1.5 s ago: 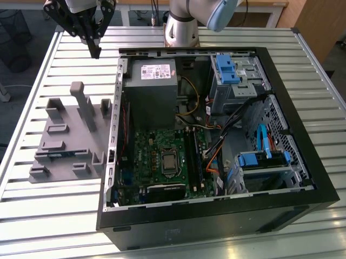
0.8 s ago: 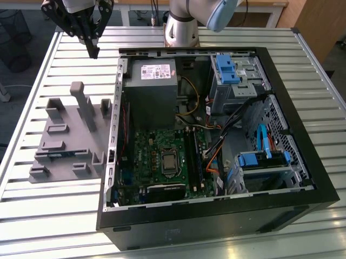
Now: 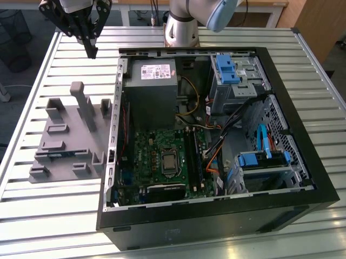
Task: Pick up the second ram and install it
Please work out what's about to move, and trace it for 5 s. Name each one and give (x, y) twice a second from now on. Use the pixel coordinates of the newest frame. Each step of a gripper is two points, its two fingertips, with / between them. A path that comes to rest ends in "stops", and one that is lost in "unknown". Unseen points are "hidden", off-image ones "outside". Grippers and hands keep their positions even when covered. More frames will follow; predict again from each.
black two-finger gripper: (91, 57)/(94, 57) (90, 57)/(93, 57) (88, 57)/(92, 57) (87, 57)/(90, 57) (86, 57)/(89, 57) (84, 57)/(87, 57) (83, 57)/(86, 57) (81, 58)/(84, 58) (79, 58)/(82, 58) (77, 58)/(80, 58) (74, 58)/(77, 58)

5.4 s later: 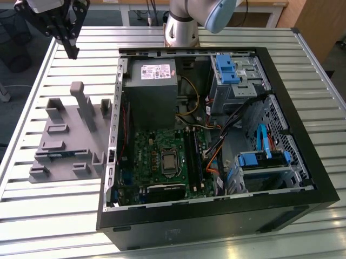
black two-finger gripper: (72, 58)/(75, 58) (68, 58)/(71, 58) (65, 58)/(68, 58) (62, 58)/(65, 58) (59, 58)/(62, 58) (55, 58)/(59, 58) (50, 58)/(54, 59) (46, 58)/(49, 59) (41, 58)/(45, 59) (38, 58)/(41, 59) (35, 58)/(39, 59)

